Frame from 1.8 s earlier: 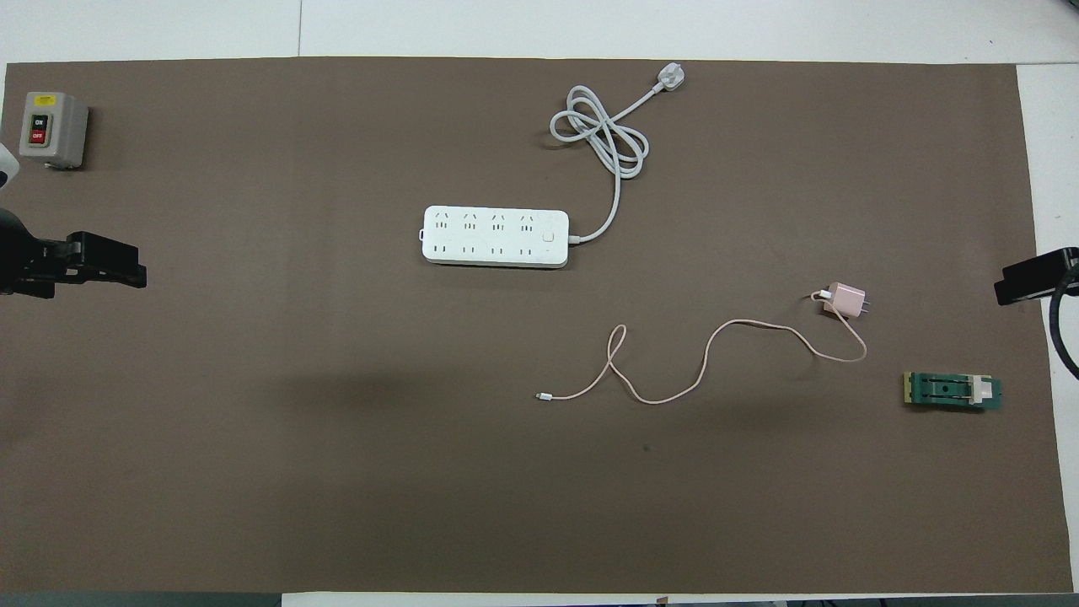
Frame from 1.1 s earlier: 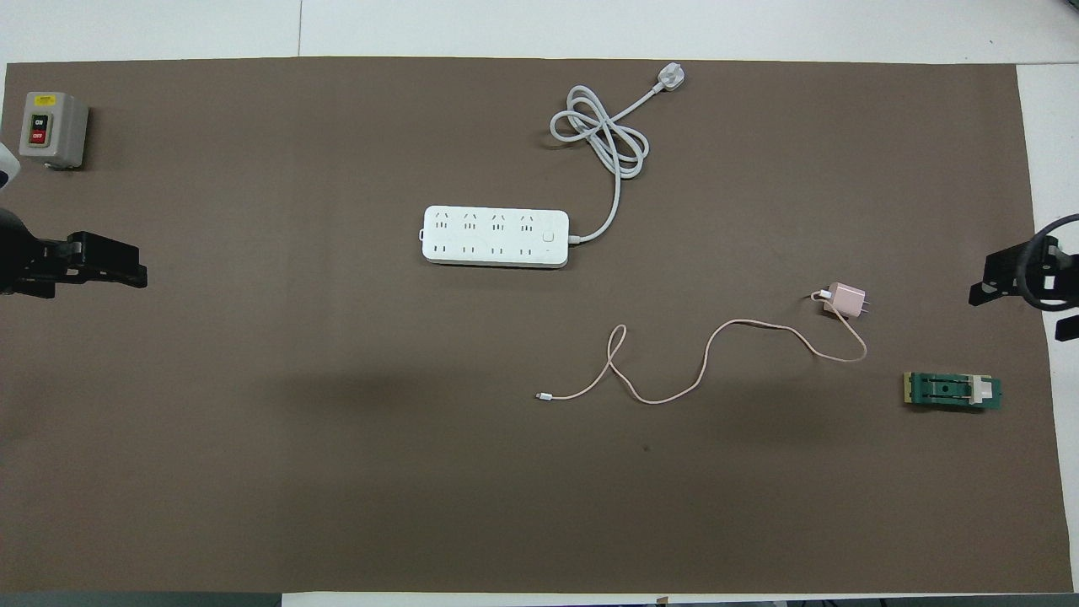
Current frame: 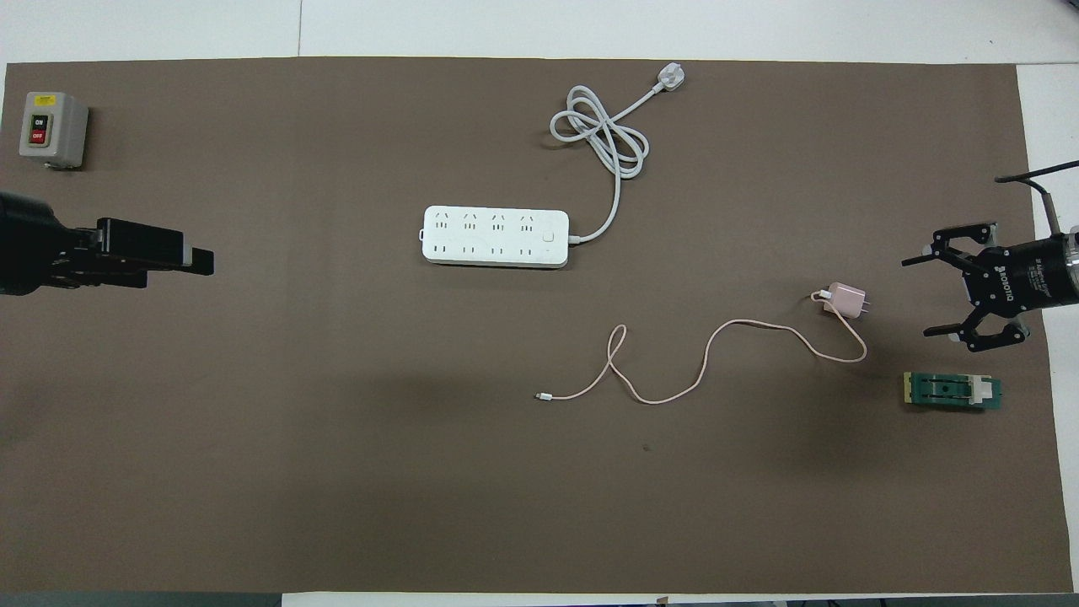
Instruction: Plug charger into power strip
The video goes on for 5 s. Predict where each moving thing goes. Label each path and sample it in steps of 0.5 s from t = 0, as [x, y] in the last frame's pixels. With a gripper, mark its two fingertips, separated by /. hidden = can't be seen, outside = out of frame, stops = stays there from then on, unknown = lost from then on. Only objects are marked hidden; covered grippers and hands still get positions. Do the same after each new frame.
pink charger with cable: [846, 300] [846, 300] [846, 300] [846, 300] [846, 300] [846, 300] [840, 299] [819, 287] [769, 253] [676, 239] [600, 229]
robot's left gripper: [210, 262]/[148, 276] [295, 221]/[277, 244] [380, 186]/[390, 211] [454, 192]/[473, 214] [522, 215]/[528, 237] [532, 219]/[531, 237] [533, 221]/[533, 238] [526, 218]/[528, 235] [503, 210]/[510, 226] [483, 204]/[493, 220] [491, 207]/[500, 222]
robot's right gripper: [926, 328]/[905, 265] [895, 330]/[883, 270] [871, 326]/[863, 267] [848, 326]/[842, 269] [843, 324]/[839, 272] [839, 322]/[837, 277] [837, 313]/[835, 284] [816, 306]/[813, 277] [769, 269]/[766, 238] [677, 256]/[672, 222] [600, 251]/[595, 216]

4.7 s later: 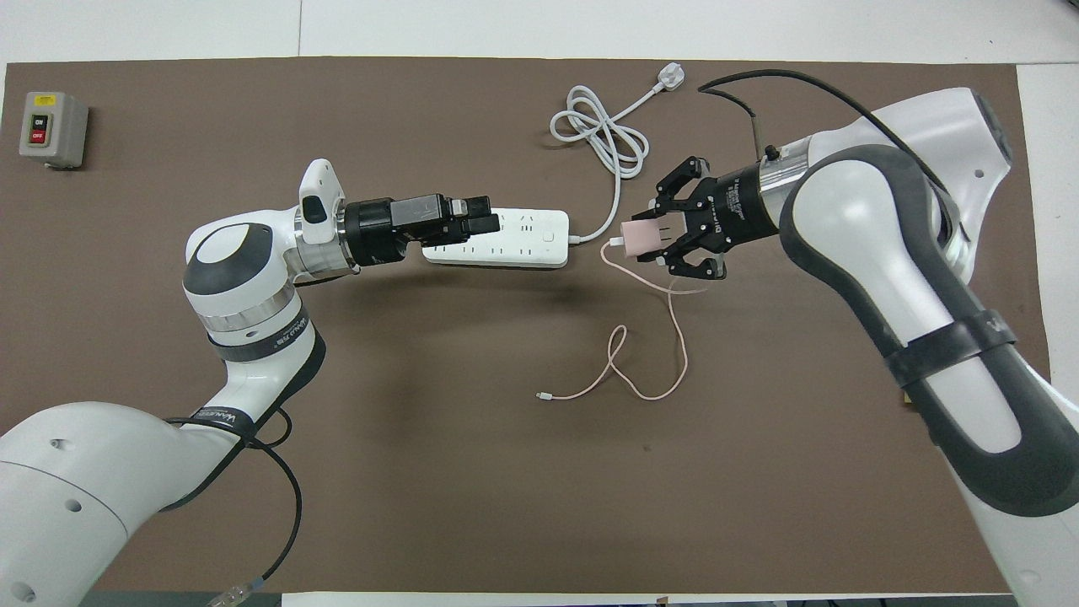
pink charger with cable: [641, 236] [581, 226] [557, 224] [533, 223] [528, 221] [528, 219] [531, 218] [511, 203] [459, 176] [403, 193] [335, 238]
robot's left gripper: [487, 204]/[496, 219] [496, 213]/[503, 227] [503, 221]/[510, 234] [510, 219]/[513, 232] [517, 221]/[518, 233] [527, 224]/[527, 228] [532, 223]/[531, 227] [515, 210]/[514, 214] [463, 172]/[459, 179] [405, 197]/[396, 206] [337, 243]/[322, 254]
robot's right gripper: [645, 255]/[640, 221] [584, 244]/[580, 208] [530, 244]/[528, 209] [529, 242]/[527, 206] [531, 240]/[530, 205] [530, 238]/[529, 202] [530, 250]/[530, 193] [561, 246]/[563, 175] [662, 226]/[662, 150] [731, 237]/[727, 157] [819, 264]/[792, 185]

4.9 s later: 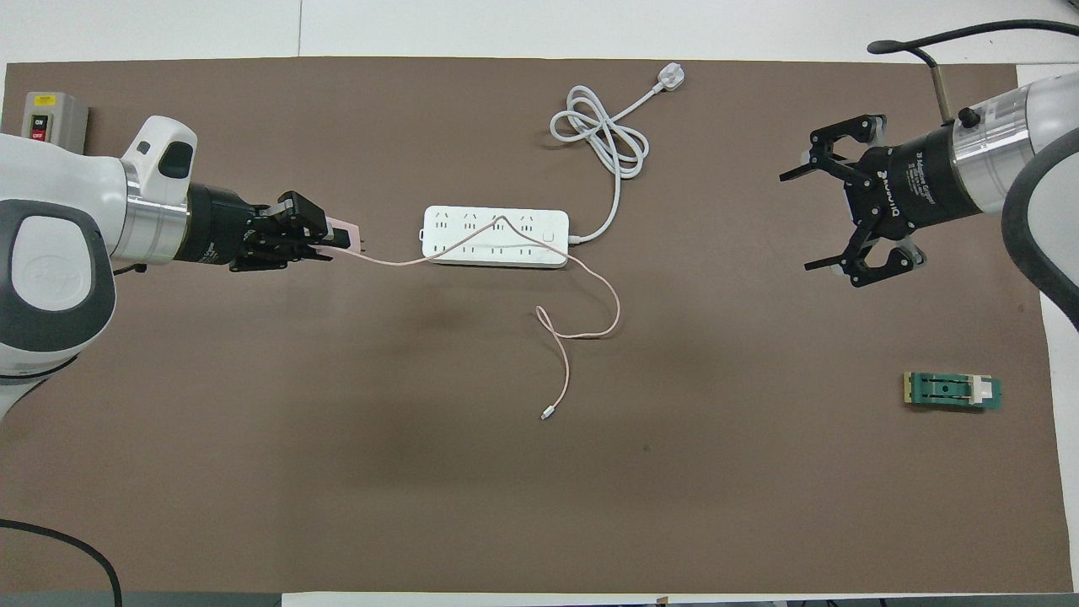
pink charger with cable: [341, 236] [300, 247] [278, 248] [278, 248] [318, 229] [390, 221] [408, 221] hidden hidden hidden hidden
robot's left gripper: [343, 239]/[329, 250] [301, 246]/[284, 257] [287, 237]/[272, 255] [287, 237]/[274, 257] [327, 217]/[320, 241] [405, 204]/[404, 226] [401, 207]/[401, 227] [433, 232]/[431, 252] [439, 246]/[437, 266] stops
robot's right gripper: [809, 260]/[786, 180] [890, 274]/[828, 221] [962, 256]/[880, 240] [1024, 249]/[930, 250] [1037, 283]/[943, 288] [1039, 291]/[944, 296] stops

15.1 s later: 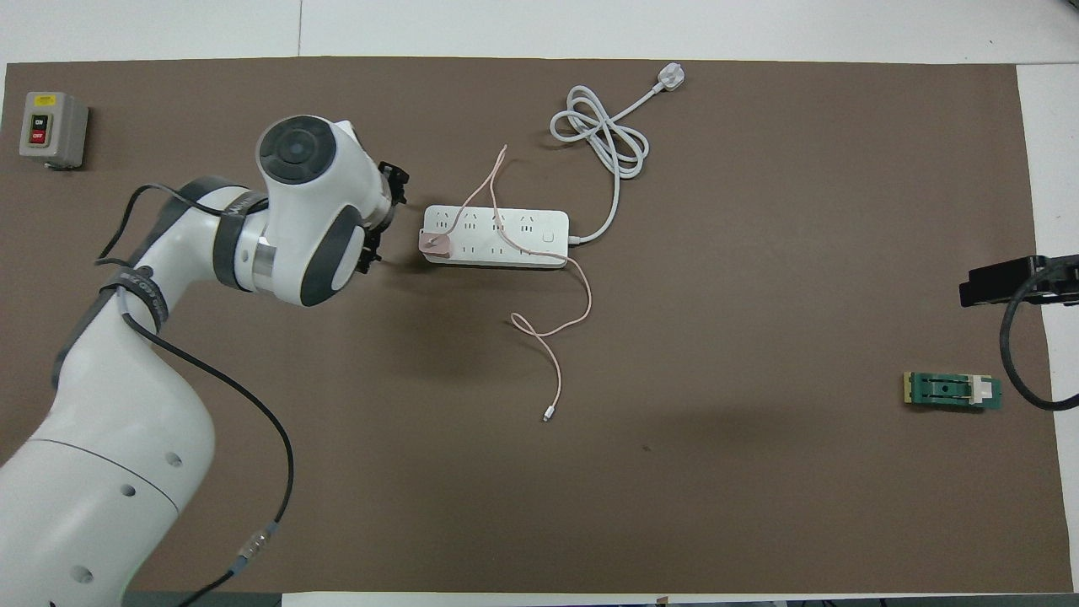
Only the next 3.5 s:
robot's left gripper: [395, 201]/[373, 253] [367, 190]/[343, 243] [297, 168]/[257, 221] [219, 188]/[154, 226] [122, 249]/[36, 273] [82, 291]/outside [130, 286]/[41, 299] [142, 282]/[56, 289]

